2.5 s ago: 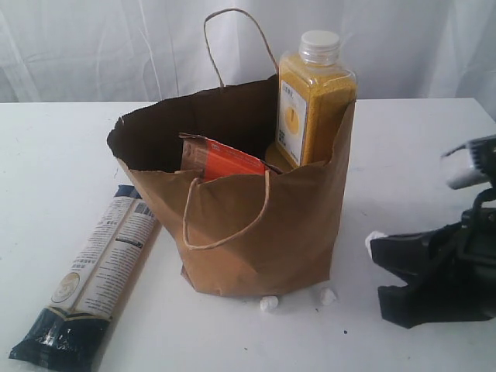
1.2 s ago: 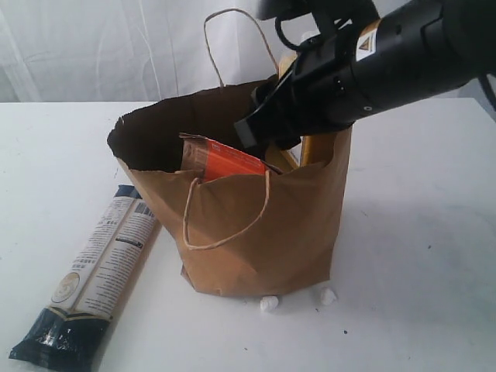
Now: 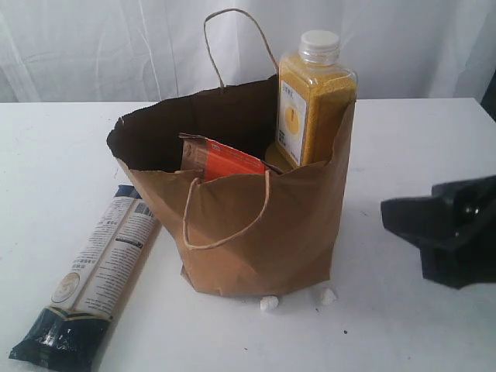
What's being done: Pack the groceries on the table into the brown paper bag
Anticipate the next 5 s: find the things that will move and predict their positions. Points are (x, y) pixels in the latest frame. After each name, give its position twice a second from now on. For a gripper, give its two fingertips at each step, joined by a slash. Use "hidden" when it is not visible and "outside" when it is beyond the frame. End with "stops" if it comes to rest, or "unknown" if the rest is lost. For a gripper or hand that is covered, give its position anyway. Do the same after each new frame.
small white lump 2: (327, 296) (327, 296) hidden hidden hidden hidden hidden hidden (352, 272) hidden hidden
right gripper: (383, 212)/(425, 267) (371, 290)/(387, 329) (354, 300)/(358, 334) (336, 292)/(330, 325) (322, 287)/(307, 318) (324, 285)/(301, 318) (329, 283)/(307, 315) (346, 282)/(331, 319) (352, 266)/(341, 308) (318, 189)/(297, 232) (284, 112)/(254, 156)

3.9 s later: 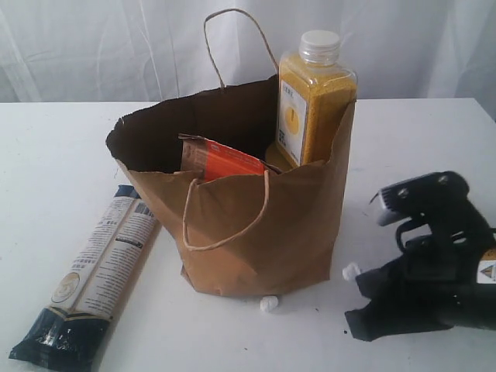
brown paper bag: (242, 190) (242, 190) (242, 190) (242, 190) (242, 190) (242, 190) (242, 190) (238, 185) (235, 180) stops
right gripper: (359, 281)/(350, 323) (325, 204)/(306, 247) (291, 128)/(262, 171) (292, 91)/(301, 130) (362, 185)/(419, 236) (324, 324)/(341, 361) (268, 312)/(252, 349) (260, 304)/(241, 341) (252, 296)/(231, 333) (262, 305)/(233, 348) (281, 327)/(253, 366)

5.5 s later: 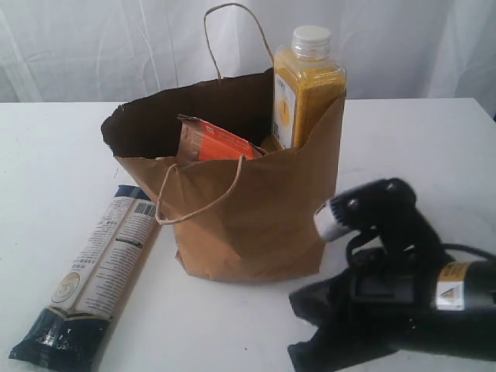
right gripper: (291, 301)/(291, 356) (259, 91)/(253, 144) (228, 93)/(211, 131) (319, 105)/(333, 169) (396, 131)/(435, 226) (424, 218)/(463, 342) (463, 284)/(494, 370) outside outside outside outside

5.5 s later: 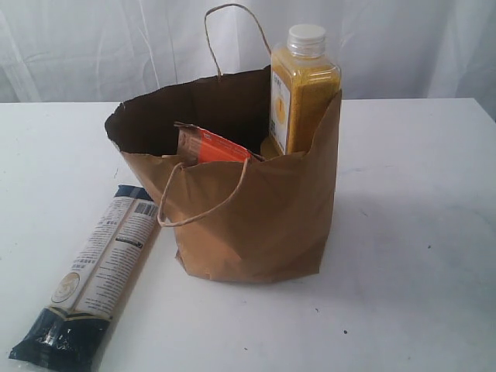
long spaghetti packet: (96, 279) (96, 279) (96, 279) (96, 279) (96, 279) (96, 279) (96, 279) (96, 279) (97, 279) (99, 275) (101, 289)
left gripper: outside outside outside outside (53, 294)/(47, 312) (63, 275)/(80, 303) (84, 273)/(101, 303) (105, 281)/(118, 308) (110, 287)/(120, 312) (100, 278)/(113, 306) (80, 241)/(82, 276)

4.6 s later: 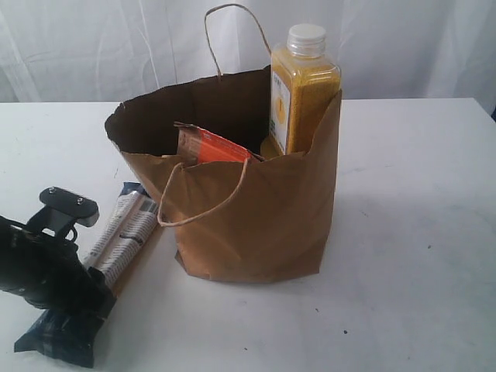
long spaghetti packet: (99, 274) (102, 293) (103, 301) (103, 301) (103, 301) (103, 301) (104, 301) (98, 303) (76, 314) (43, 275) (28, 214)
left gripper: (98, 275)/(111, 304) (76, 232)/(74, 269) (49, 251)/(65, 281) (76, 256)/(98, 279) (125, 236)/(136, 259) (145, 237)/(153, 261) (156, 241)/(165, 265) (155, 239)/(168, 264) (128, 240)/(142, 266) (70, 198)/(91, 226) (48, 155)/(42, 186)

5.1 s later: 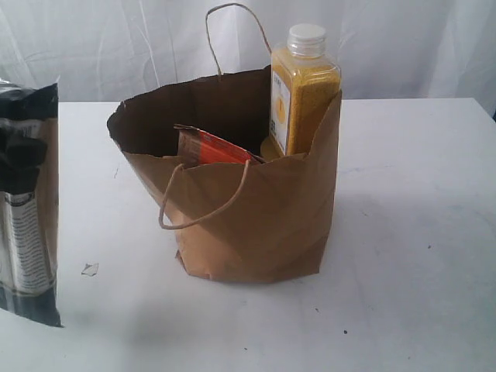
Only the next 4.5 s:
long spaghetti packet: (26, 205) (32, 139) (48, 58) (76, 7) (129, 15) (183, 23) (230, 76) (222, 117) (224, 119) (234, 123)
left gripper: (45, 150)/(35, 181) outside outside outside outside outside (247, 10)/(234, 27) (232, 72)/(225, 104) (234, 78)/(224, 110) (240, 76)/(220, 108)

